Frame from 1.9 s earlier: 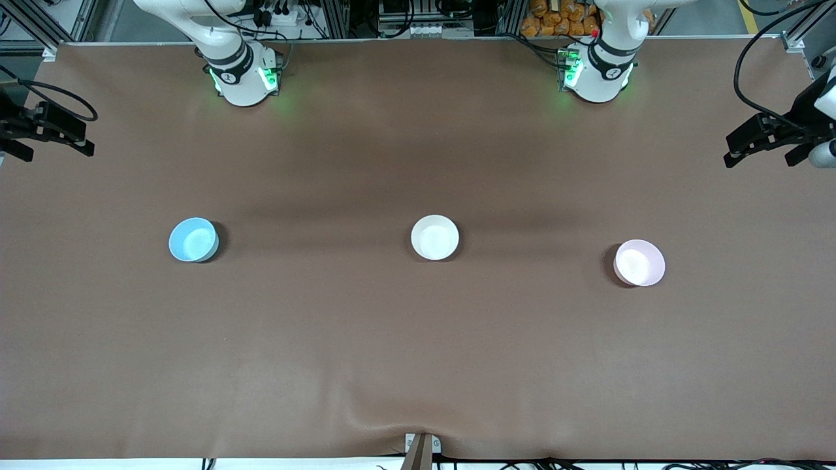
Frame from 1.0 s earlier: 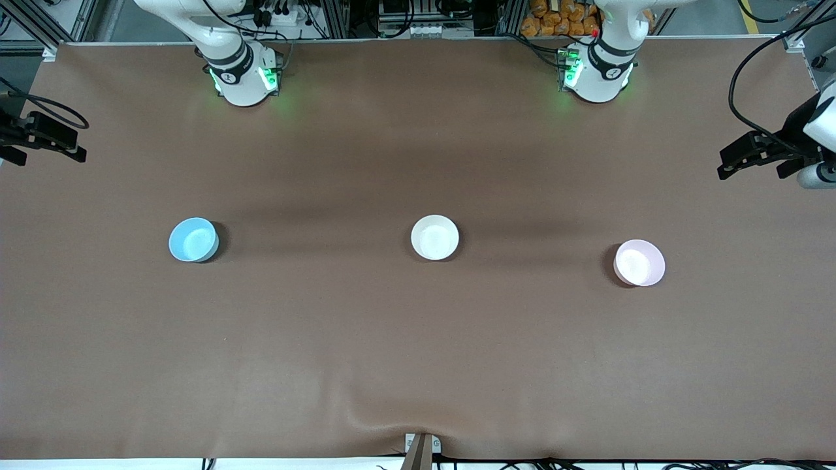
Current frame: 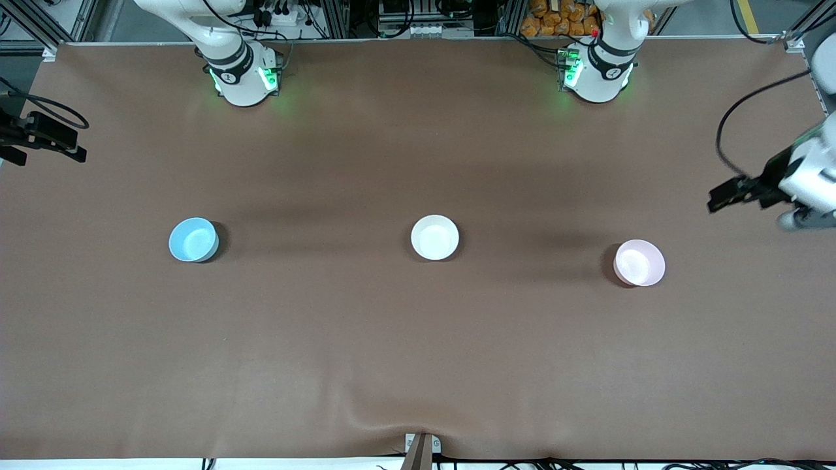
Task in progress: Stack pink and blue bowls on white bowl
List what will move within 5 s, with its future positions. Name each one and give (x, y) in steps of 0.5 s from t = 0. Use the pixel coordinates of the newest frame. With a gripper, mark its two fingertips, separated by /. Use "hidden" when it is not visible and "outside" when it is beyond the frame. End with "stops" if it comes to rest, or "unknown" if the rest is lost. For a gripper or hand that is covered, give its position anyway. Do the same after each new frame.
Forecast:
pink bowl: (639, 262) (639, 262) (639, 262) (639, 262) (639, 262) (640, 262) (637, 266) (609, 254) (559, 248) (496, 243) (454, 240)
robot's left gripper: (712, 208)/(759, 203) (678, 244)/(719, 242) (674, 259)/(710, 257) (660, 260)/(686, 258) (659, 260)/(675, 259) (659, 263)/(660, 263) (657, 267)/(658, 267) (631, 259)/(632, 259) (582, 256)/(583, 256) (519, 243)/(520, 244) (458, 242)/(459, 242)

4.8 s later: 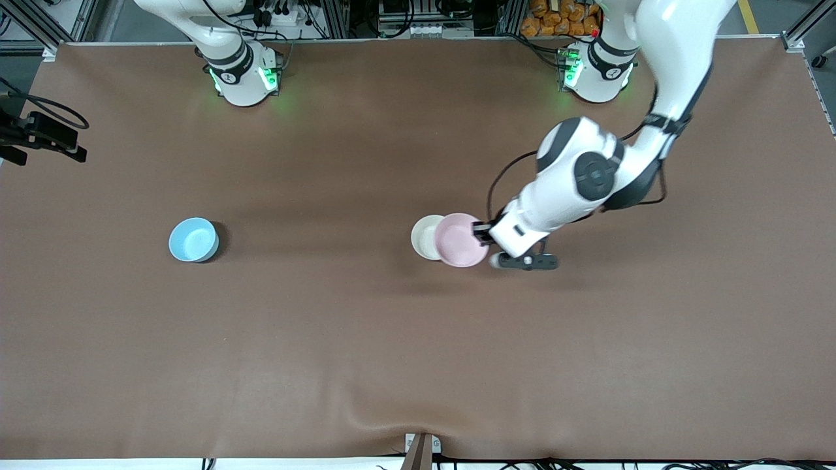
pink bowl: (461, 240) (448, 240) (434, 239) stops
robot's left gripper: (483, 242)/(484, 242) (452, 241)/(453, 241) (453, 238)/(454, 238) (454, 235)/(455, 235) (455, 233)/(455, 233) (460, 243)/(482, 241) (578, 249)/(621, 240) (679, 217)/(726, 205) (721, 191)/(773, 182) (718, 184)/(771, 176) (717, 183)/(770, 175)
robot's right gripper: (27, 160)/(83, 157) (27, 160)/(83, 157) (27, 160)/(83, 157) (27, 160)/(83, 157) (27, 160)/(83, 157) (27, 160)/(83, 157) (36, 173)/(89, 171) (51, 214)/(98, 216) (97, 239)/(134, 238) (139, 248)/(164, 245) (160, 243)/(179, 241)

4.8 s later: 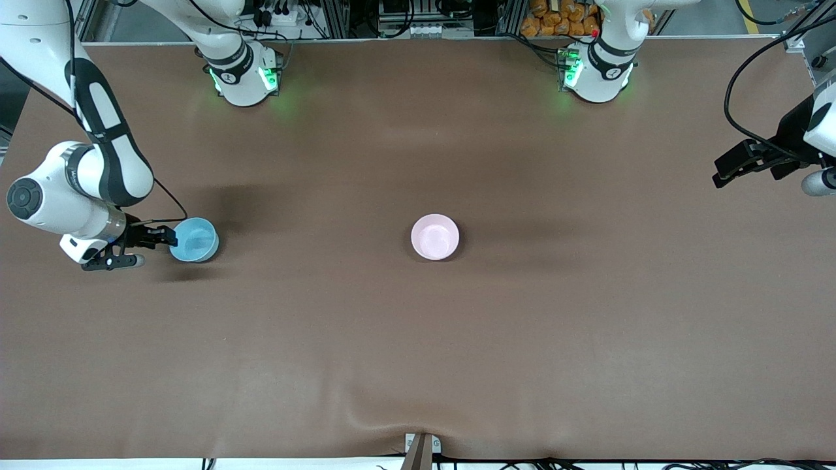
blue bowl: (193, 240) (196, 240) (199, 240) (250, 252) (330, 253) (388, 243) (406, 241) (423, 239) (434, 238) stops
robot's right gripper: (152, 245)/(173, 242) (168, 244)/(179, 242) (175, 243)/(176, 243) (209, 250)/(209, 250) (307, 246)/(308, 247) (392, 232)/(393, 232) (412, 223)/(413, 223) (414, 223)/(415, 224) (415, 228)/(416, 228) (402, 227)/(423, 238) (356, 261)/(386, 283)

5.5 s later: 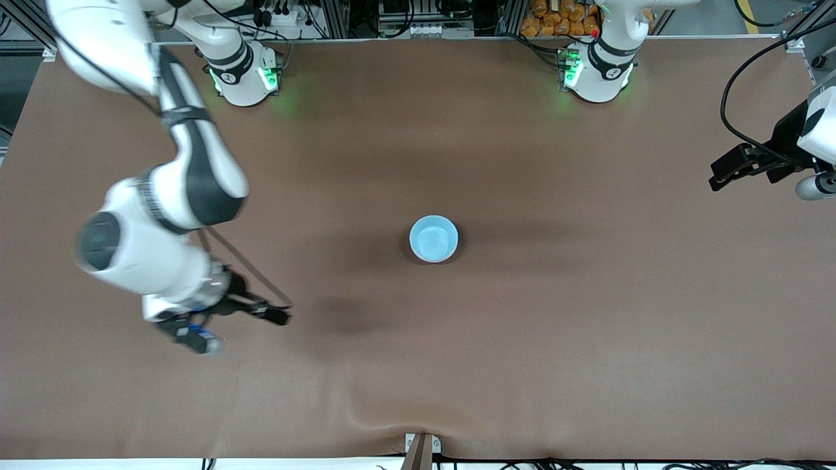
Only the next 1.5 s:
robot's right gripper: (252, 303)/(285, 320) (163, 300)/(204, 311) (61, 218)/(116, 219) (56, 150)/(114, 150)

